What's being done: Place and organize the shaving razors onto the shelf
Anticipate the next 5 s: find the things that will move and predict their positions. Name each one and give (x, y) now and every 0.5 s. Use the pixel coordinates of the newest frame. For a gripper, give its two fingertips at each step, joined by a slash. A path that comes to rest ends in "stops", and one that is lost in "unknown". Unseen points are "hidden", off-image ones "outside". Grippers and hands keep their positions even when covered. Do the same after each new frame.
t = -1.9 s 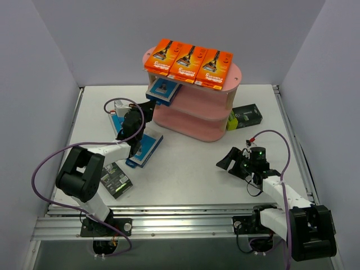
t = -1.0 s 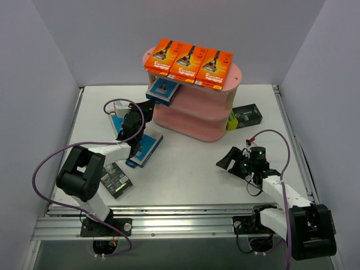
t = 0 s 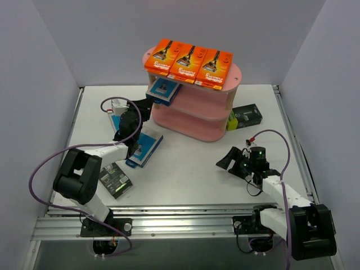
blue razor box: (143, 147) (143, 147) (143, 147) (143, 147) (143, 147) (143, 147) (150, 150) (165, 159) (171, 164) stops
robot's left gripper: (151, 101)/(152, 96) (135, 112)/(137, 106) (119, 138)/(124, 132) (119, 137)/(126, 133) (129, 133)/(137, 130) (134, 137)/(142, 134) (139, 137)/(148, 134) (160, 147)/(167, 146) (158, 150)/(169, 148) (125, 156)/(138, 147) (111, 180)/(122, 167)

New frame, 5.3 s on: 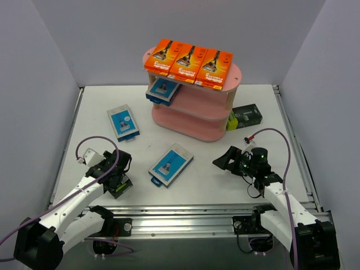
black and green razor box: (112, 177) (114, 170) (119, 161) (125, 151) (128, 146) stops
robot's left gripper: (110, 178)/(119, 164) (112, 164)/(122, 152) (124, 145)/(133, 134) (125, 146)/(136, 136) (143, 174)/(153, 166) (148, 180)/(155, 174) (152, 183)/(159, 176) (153, 182)/(161, 175) stops
robot's right gripper: (213, 162)/(222, 166) (213, 162)/(222, 166) (213, 163)/(222, 167) (213, 162)/(223, 166) (213, 162)/(223, 165) (214, 161)/(224, 165) (213, 162)/(223, 166) (207, 164)/(218, 167) (200, 158)/(211, 160) (197, 153)/(206, 154) (188, 152)/(195, 151)

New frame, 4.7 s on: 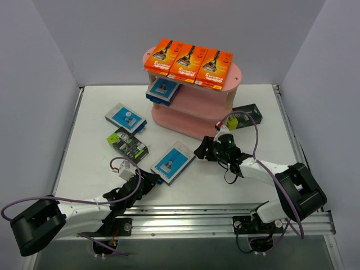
robot's left gripper: (154, 181)/(159, 175) (154, 181)/(160, 174) (154, 181)/(161, 173) (154, 182)/(159, 174) (149, 183)/(153, 177) (154, 181)/(157, 175) (155, 179)/(156, 176) (154, 179)/(155, 177) (152, 183)/(153, 179) (150, 184)/(151, 181) (147, 185)/(149, 181)
robot's right gripper: (194, 152)/(202, 153) (186, 152)/(193, 152) (187, 152)/(191, 152) (186, 152)/(191, 152) stops

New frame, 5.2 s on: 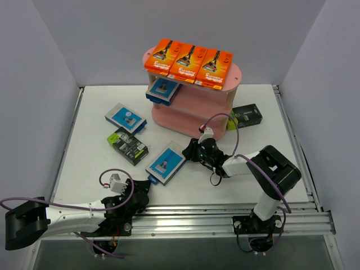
blue razor box: (166, 163) (166, 163) (166, 163) (166, 163) (166, 163) (166, 163) (166, 162) (167, 161) (169, 164) (174, 156) (175, 149)
robot's left gripper: (147, 185)/(149, 181) (146, 186)/(150, 181) (147, 184)/(149, 181) (147, 184)/(150, 181) (147, 183)/(149, 180) (149, 180)/(151, 178) (150, 178)/(152, 176) (150, 173)/(151, 173) (149, 175)/(149, 174) (155, 161)/(155, 161) (164, 145)/(164, 145)
robot's right gripper: (183, 152)/(187, 152) (183, 152)/(187, 152) (183, 152)/(187, 152) (182, 152)/(186, 152) (182, 152)/(186, 152) (182, 152)/(186, 152) (182, 152)/(186, 151) (184, 152)/(188, 151) (188, 157)/(198, 157) (195, 163)/(207, 162) (199, 167)/(210, 167)

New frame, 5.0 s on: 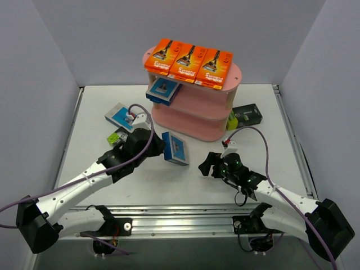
blue razor box: (175, 148) (174, 147) (161, 161) (164, 167) (161, 168) (161, 168) (160, 168) (160, 168) (164, 163) (169, 151) (177, 137)
robot's left gripper: (165, 143)/(165, 143) (166, 137)/(166, 137) (163, 147)/(163, 147) (161, 152)/(161, 152) (160, 155)/(160, 155) (159, 155)/(160, 155) (156, 156)/(158, 157) (157, 156)/(157, 156) (159, 152)/(159, 152) (167, 148)/(167, 148) (174, 138)/(174, 138)

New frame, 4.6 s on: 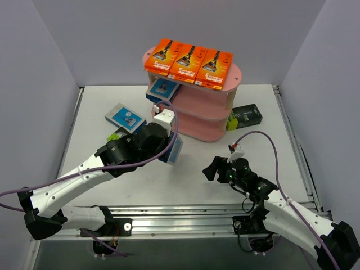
blue razor box: (170, 148) (179, 133) (186, 119) (190, 111) (188, 112) (184, 112) (182, 113) (185, 117) (185, 118) (189, 112) (192, 108)
robot's left gripper: (169, 145)/(169, 145) (175, 135)/(175, 135) (184, 118)/(184, 118) (188, 110)/(188, 110) (184, 114)/(184, 114) (171, 113)/(171, 113) (164, 116)/(164, 116) (164, 128)/(164, 128) (166, 129)/(166, 129) (171, 123)/(171, 123) (178, 120)/(178, 120)

